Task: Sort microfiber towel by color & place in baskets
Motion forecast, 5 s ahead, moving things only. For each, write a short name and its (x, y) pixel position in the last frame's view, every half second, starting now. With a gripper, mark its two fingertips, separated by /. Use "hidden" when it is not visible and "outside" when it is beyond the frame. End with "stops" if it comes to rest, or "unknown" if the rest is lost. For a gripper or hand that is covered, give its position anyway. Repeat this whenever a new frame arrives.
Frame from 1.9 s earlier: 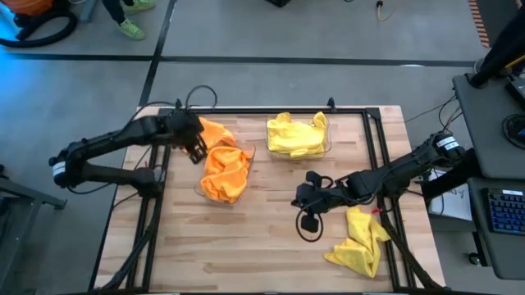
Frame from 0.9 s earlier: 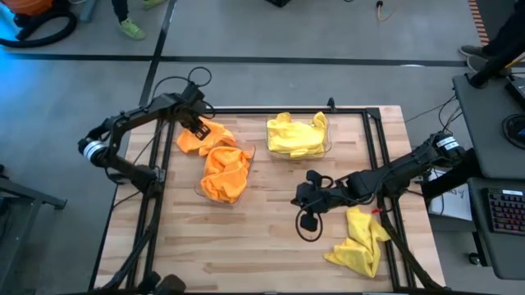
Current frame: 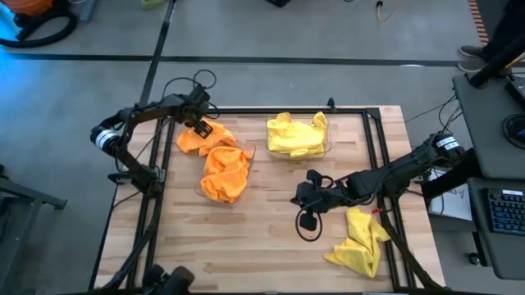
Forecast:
orange microfiber towel: (206, 137) (206, 138) (201, 124) (196, 110) (191, 120) (205, 130) (220, 139) (229, 146) (235, 146) (235, 148) (236, 151)
robot's left gripper: (192, 122)/(199, 128) (196, 127)/(196, 128) (193, 116)/(193, 116) (186, 96)/(186, 96) (182, 104)/(182, 104) (191, 110)/(191, 110) (207, 123)/(207, 123) (216, 132)/(216, 132) (224, 131)/(224, 131) (232, 139)/(232, 139) (231, 149)/(231, 149)

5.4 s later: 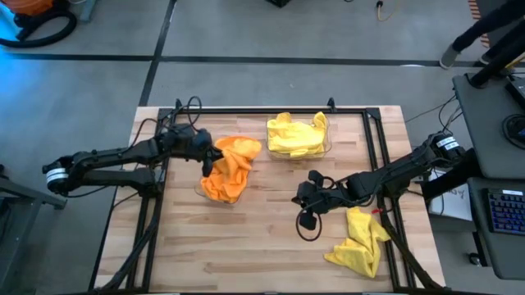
robot's left gripper: (228, 154)/(228, 154) (221, 162)/(221, 162) (219, 161)/(219, 163) (208, 152)/(212, 160) (228, 139)/(229, 146) (235, 152)/(235, 152) (235, 158)/(235, 158) (236, 161)/(236, 161) (236, 161)/(236, 161) (234, 156)/(235, 157) (231, 147)/(233, 152)

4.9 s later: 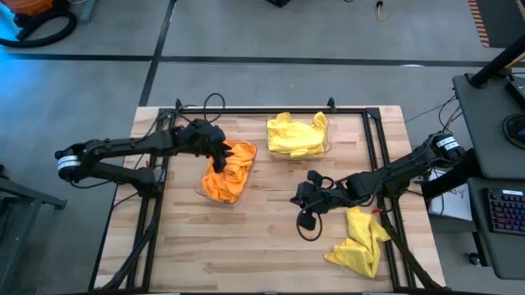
yellow microfiber towel: (360, 244) (360, 244) (360, 244) (360, 244) (360, 244) (360, 244) (360, 244) (358, 244) (356, 243) (333, 233) (310, 223)
robot's left gripper: (231, 150)/(233, 154) (229, 155)/(230, 159) (228, 191)/(227, 196) (230, 202)/(229, 207) (222, 180)/(221, 182) (217, 172)/(216, 175) (219, 174)/(218, 176) stops
robot's right gripper: (291, 201)/(291, 201) (291, 203)/(291, 203) (301, 209)/(301, 209) (329, 217)/(329, 216) (342, 217)/(343, 216) (345, 226)/(350, 220) (364, 244)/(369, 238) (363, 249)/(368, 243) (363, 243)/(363, 243) (337, 223)/(337, 223) (322, 217)/(322, 217)

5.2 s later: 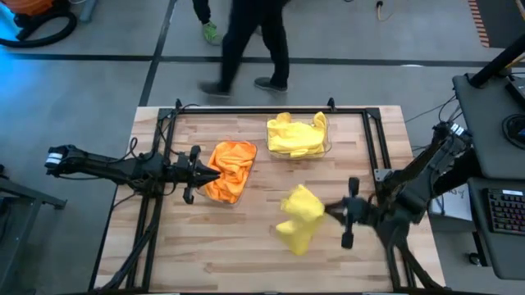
yellow microfiber towel: (301, 219) (308, 140) (300, 112) (298, 128) (295, 135) stops
robot's right gripper: (319, 210)/(319, 210) (325, 137)/(325, 137) (312, 100)/(312, 100) (306, 123)/(306, 123) (292, 137)/(292, 137) (291, 127)/(291, 127) (293, 135)/(293, 135) (293, 137)/(293, 137) (293, 137)/(293, 137) (293, 139)/(297, 136) (298, 139)/(306, 131)

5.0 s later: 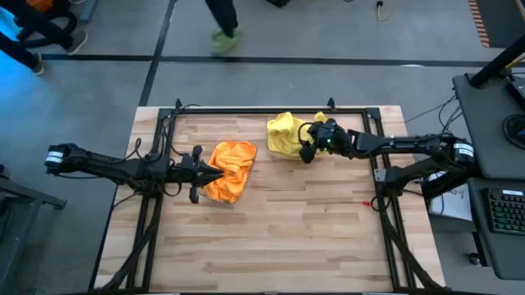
robot's left gripper: (224, 173)/(224, 175) (224, 173)/(224, 175) (225, 173)/(225, 175) (225, 174)/(225, 176) (225, 174)/(225, 176) (225, 174)/(225, 176) (225, 174)/(225, 176) (221, 172)/(221, 174) (205, 172)/(205, 174) stops
robot's right gripper: (298, 139)/(306, 131) (285, 133)/(290, 124) (281, 128)/(283, 126) (282, 134)/(282, 133) (281, 136)/(281, 136) (281, 134)/(281, 134) (281, 133)/(284, 129) (288, 136)/(293, 129) (300, 165)/(302, 156) (321, 168)/(322, 161) (332, 169)/(332, 162)

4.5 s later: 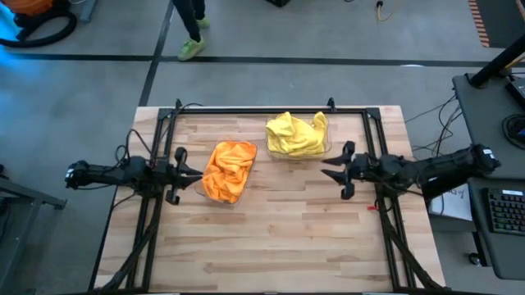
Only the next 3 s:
robot's right gripper: (321, 168)/(322, 161) (332, 169)/(332, 162) stops

